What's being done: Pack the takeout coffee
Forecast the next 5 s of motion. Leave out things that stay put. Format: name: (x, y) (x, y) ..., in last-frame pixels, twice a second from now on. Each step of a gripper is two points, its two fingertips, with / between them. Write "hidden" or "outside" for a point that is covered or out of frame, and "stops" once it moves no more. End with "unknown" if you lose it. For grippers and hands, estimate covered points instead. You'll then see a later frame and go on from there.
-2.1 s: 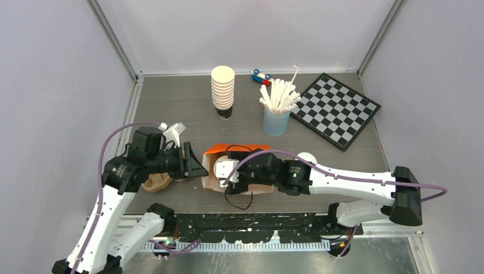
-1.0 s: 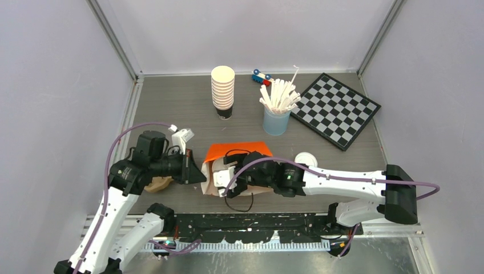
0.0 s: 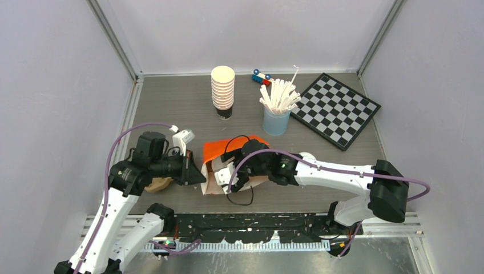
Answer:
orange paper bag: (236, 165) (235, 165) (235, 164) (234, 163) (233, 163) (233, 163) (232, 162) (231, 162) (229, 161) stops
robot's right gripper: (228, 174)/(222, 155) (225, 175)/(219, 156) (222, 173)/(216, 154) (225, 172)/(219, 153) (224, 171)/(218, 153) (225, 172)/(219, 154) (224, 172)/(218, 153) (222, 171)/(217, 152) (218, 168)/(214, 149) stops

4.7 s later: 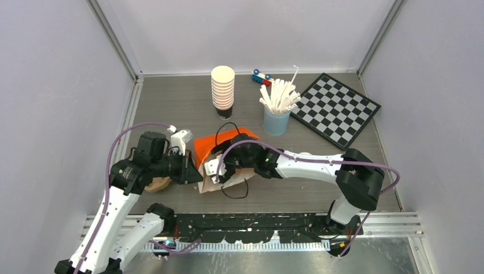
robot's right gripper: (216, 166)/(211, 148) (217, 166)/(212, 147) (218, 167)/(213, 147) (220, 169)/(216, 149) (221, 169)/(217, 149) (221, 167)/(217, 150) (219, 162)/(218, 156) (213, 161)/(213, 157) (208, 159)/(208, 155) stops

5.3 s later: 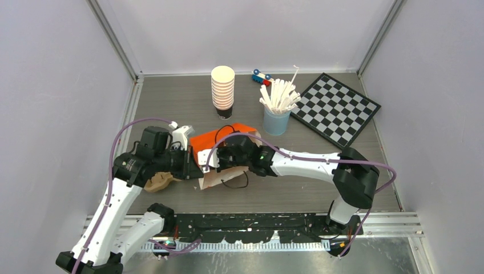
orange paper bag: (225, 156) (225, 156) (226, 154) (227, 150) (227, 148) (226, 145) (224, 141) (223, 138) (222, 138) stops
coffee cup with white lid: hidden hidden hidden hidden (237, 143) (235, 141) (233, 139) (230, 136) stops
robot's left gripper: (203, 175)/(203, 175) (203, 175)/(204, 175) (205, 173)/(205, 173) (207, 170)/(207, 171) (210, 165)/(211, 165) (212, 162)/(212, 162) (213, 158)/(213, 157) (214, 154)/(214, 154) (210, 155)/(211, 153) (201, 155)/(206, 151) (185, 144)/(200, 141)
robot's right gripper: (210, 158)/(210, 154) (216, 161)/(215, 157) (219, 157)/(220, 152) (226, 147)/(228, 141) (232, 130)/(238, 121) (232, 119)/(241, 109) (232, 111)/(241, 102) (242, 111)/(252, 104) (249, 112)/(260, 106) (252, 110)/(265, 106) (268, 91)/(284, 91)

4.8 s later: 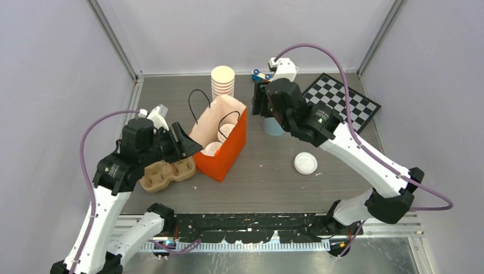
white wrapped straw: hidden (287, 91) (287, 91) (289, 87) (296, 72) (273, 65) (235, 88) (214, 117) (224, 119) stops
robot's left gripper: (192, 150)/(201, 146) (173, 146)/(196, 146) (173, 152)/(196, 152) (171, 152)/(194, 152) (167, 152)/(190, 150) (165, 151)/(189, 148) (163, 150)/(188, 146) (161, 150)/(186, 145) (160, 150)/(185, 145) (163, 151)/(187, 146) (165, 153)/(189, 149)
robot's right gripper: (254, 99)/(271, 98) (289, 86)/(307, 87) (293, 72)/(310, 74) (294, 65)/(295, 65) (307, 45)/(307, 45) (303, 21)/(303, 21) (244, 61)/(244, 61) (222, 88)/(223, 88) (227, 82)/(239, 84) (270, 95)/(286, 90) (273, 98)/(287, 93)

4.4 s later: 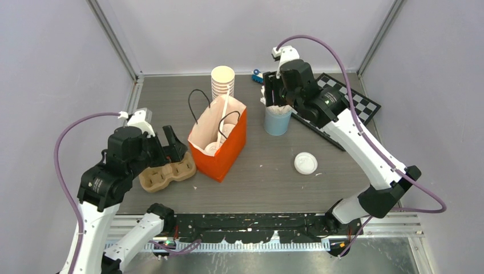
white wrapped straw: (277, 100) (277, 100) (277, 100) (279, 92) (289, 70) (254, 81) (229, 109) (217, 124) stops
robot's left gripper: (162, 150)/(186, 146) (165, 153)/(189, 149) (164, 153)/(188, 149) (164, 153)/(188, 149) (164, 153)/(188, 149) (162, 152)/(187, 150) (158, 153)/(183, 151) (157, 155)/(182, 153) stops
robot's right gripper: (266, 94)/(283, 89) (274, 97)/(288, 92) (279, 97)/(281, 96) (285, 84)/(285, 84) (301, 62)/(301, 62) (269, 62)/(269, 62) (241, 90)/(241, 90) (229, 98)/(235, 98) (229, 85)/(236, 85) (228, 85)/(230, 85) (225, 96)/(225, 96)

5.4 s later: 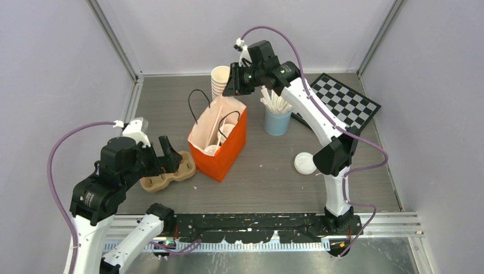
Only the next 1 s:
robot's left gripper: (156, 158)/(181, 155) (152, 140)/(178, 137) (155, 129)/(181, 127)
robot's right gripper: (224, 94)/(227, 94) (244, 81)/(264, 79) (293, 97)/(318, 100)

